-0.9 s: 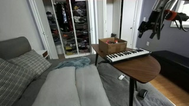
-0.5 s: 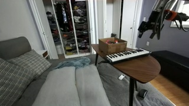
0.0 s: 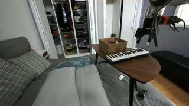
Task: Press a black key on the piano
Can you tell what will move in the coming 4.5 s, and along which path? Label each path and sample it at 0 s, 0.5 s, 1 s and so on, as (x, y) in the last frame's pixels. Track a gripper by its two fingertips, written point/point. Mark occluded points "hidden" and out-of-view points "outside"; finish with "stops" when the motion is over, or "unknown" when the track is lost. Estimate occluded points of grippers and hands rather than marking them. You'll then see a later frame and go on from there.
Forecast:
gripper: (148, 42)/(138, 43) (143, 46)/(137, 48) (138, 49)/(136, 49) (135, 50)/(135, 50) (134, 51)/(134, 51) (134, 51)/(134, 51) (134, 51)/(134, 51) (134, 49)/(134, 49) (138, 42)/(136, 43) (147, 38)/(139, 40)

